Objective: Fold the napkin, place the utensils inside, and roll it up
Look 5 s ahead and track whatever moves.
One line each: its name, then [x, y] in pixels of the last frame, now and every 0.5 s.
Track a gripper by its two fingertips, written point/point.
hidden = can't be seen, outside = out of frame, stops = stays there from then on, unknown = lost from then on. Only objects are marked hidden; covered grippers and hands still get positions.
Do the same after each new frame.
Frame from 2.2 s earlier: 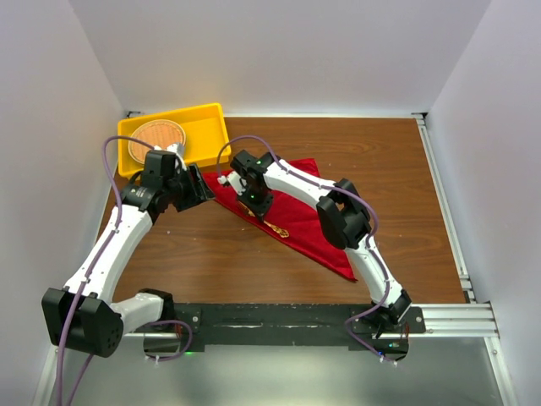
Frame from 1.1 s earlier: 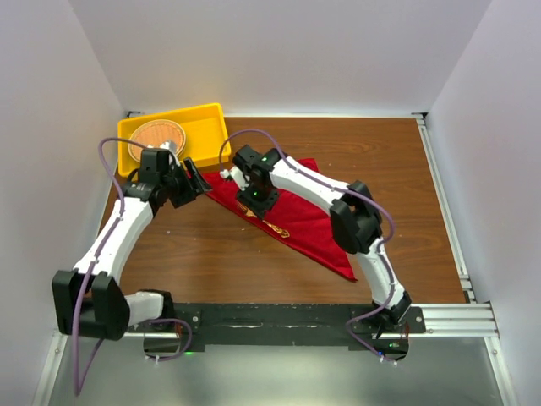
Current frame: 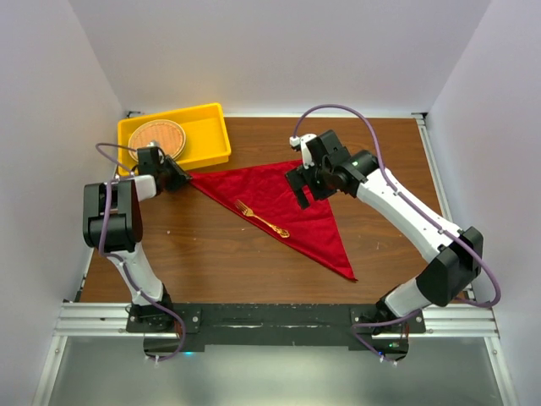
robot's left gripper: [187, 180]/[190, 177] [199, 167]/[199, 167] [235, 174]/[235, 174] [257, 189]/[257, 189] [262, 192]/[262, 192] [271, 200]/[271, 200] [276, 211]/[276, 211] [277, 216]/[277, 216] [275, 222]/[275, 222] [270, 225]/[278, 226] [277, 214]/[280, 215]
robot's right gripper: [300, 202]/[325, 187] [299, 204]/[324, 190] [306, 209]/[332, 195] [311, 210]/[338, 197] [314, 212]/[341, 200] [315, 211]/[342, 200] [317, 212]/[344, 201] [316, 214]/[343, 204] [316, 214]/[344, 204] [317, 216]/[344, 206] [314, 218]/[341, 210]

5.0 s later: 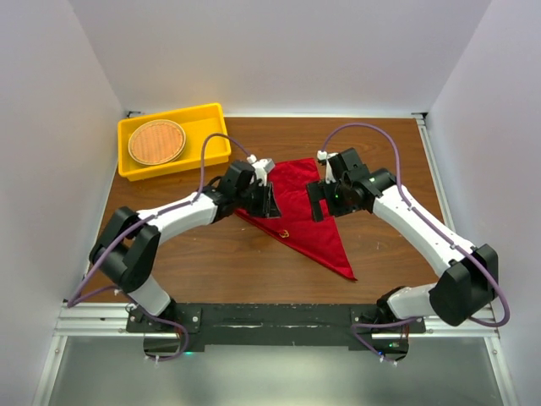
red cloth napkin: [297, 211] [297, 211] [297, 211] [297, 211] [297, 211] [296, 210] [290, 205] [283, 200] stops
robot's left gripper: [277, 214]/[280, 215] [277, 227]/[278, 227] [268, 211]/[272, 212] [258, 226]/[262, 227] [259, 227]/[262, 228] [259, 225]/[262, 227] [248, 211]/[252, 212] [235, 207]/[240, 207] [230, 206]/[234, 206] [230, 206]/[234, 206] [220, 204]/[232, 202]
robot's right gripper: [314, 218]/[341, 210] [313, 222]/[342, 222] [347, 255]/[365, 267] [349, 277]/[365, 287] [344, 276]/[355, 283] [349, 277]/[349, 278] [320, 230]/[320, 230] [261, 200]/[261, 200] [245, 198]/[245, 198] [242, 201]/[242, 201] [224, 196]/[239, 197]

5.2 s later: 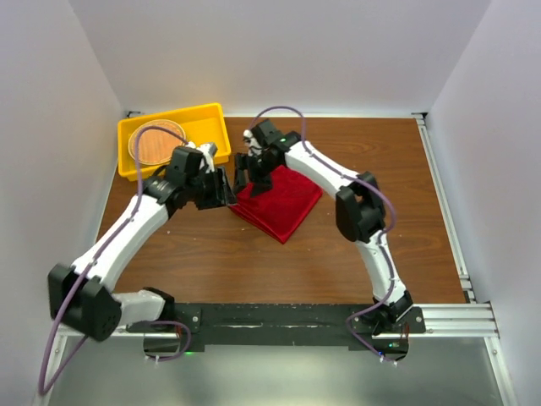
robot's left gripper: [223, 204]/[236, 202] [238, 186]/[254, 185] [237, 189]/[249, 189] [245, 190]/[245, 190] [252, 184]/[252, 184] [251, 183]/[251, 183] [250, 186]/[250, 186] [234, 190]/[243, 189] [227, 193]/[247, 191] [233, 192]/[246, 192] [242, 191]/[242, 191]
robot's right gripper: [234, 193]/[250, 195] [278, 167]/[293, 171] [293, 170]/[302, 173] [292, 178]/[300, 181] [294, 181]/[301, 183] [300, 189]/[307, 191] [308, 191]/[314, 193] [312, 189]/[317, 190] [301, 180]/[306, 182] [301, 186]/[305, 187] [302, 189]/[308, 190]

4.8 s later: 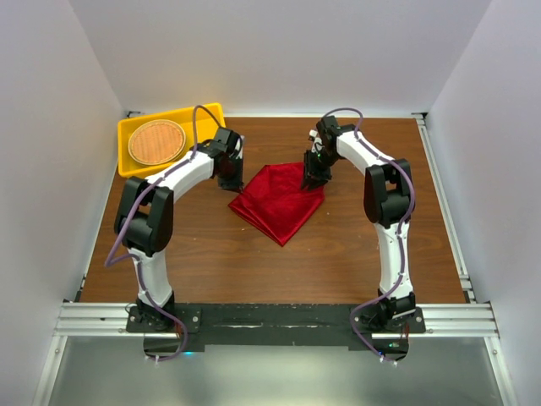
robot's left gripper: [241, 191]/[241, 191] [242, 187]/[242, 187] [241, 187]/[241, 187] [236, 195]/[236, 195] [234, 196]/[241, 196] [252, 195]/[254, 194] [240, 204]/[243, 204] [218, 187]/[236, 182] [224, 207]/[238, 201] [217, 212]/[231, 204] [210, 214]/[224, 205]
robot's right gripper: [301, 189]/[307, 190] [304, 196]/[309, 197] [312, 205]/[316, 205] [320, 205]/[322, 205] [310, 194]/[316, 195] [305, 204]/[309, 205] [306, 207]/[313, 208] [272, 202]/[290, 195] [268, 212]/[286, 205] [253, 224]/[270, 212] [252, 229]/[265, 215]

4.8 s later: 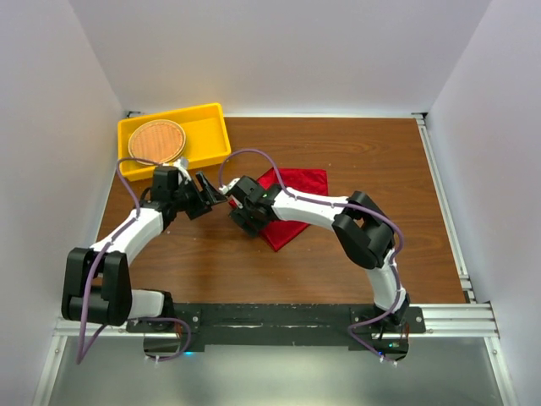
robot's left gripper: [211, 208]/[225, 199] [209, 214]/[223, 204] [220, 228]/[233, 215] [235, 224]/[245, 207] [236, 217]/[245, 203] [239, 212]/[245, 204] [241, 209]/[241, 209] [241, 213]/[241, 213] stops
robot's right gripper: [253, 231]/[267, 215] [253, 225]/[259, 218] [254, 220]/[254, 220] [254, 222]/[254, 222] [254, 222]/[254, 222] [254, 222]/[254, 222] [256, 221]/[256, 220] [248, 234]/[259, 223] [250, 238]/[259, 224] [252, 226]/[259, 217] [254, 224]/[255, 224]

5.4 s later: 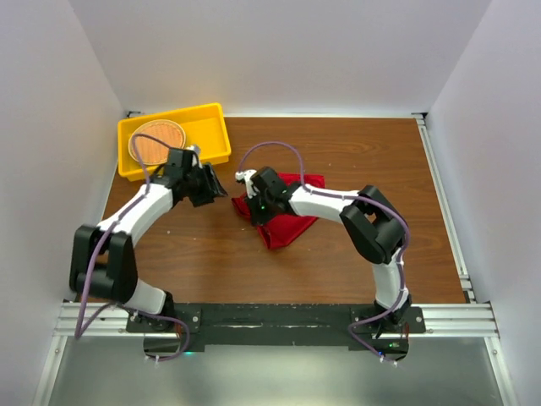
red cloth napkin: [280, 206] [286, 209] [293, 208] [296, 208] stops
robot's left gripper: [214, 200]/[226, 195] [228, 214]/[236, 211] [253, 208]/[254, 208] [263, 197]/[263, 197] [272, 201]/[272, 201] [273, 199]/[273, 199] stops
robot's right gripper: [253, 223]/[253, 223] [252, 219]/[252, 219] [265, 219]/[265, 219] [268, 220]/[268, 220] [269, 220]/[269, 220] [271, 213]/[279, 215] [280, 220]/[296, 212] [284, 218]/[297, 209] [293, 223]/[299, 219] [290, 217]/[303, 209] [265, 222]/[275, 211]

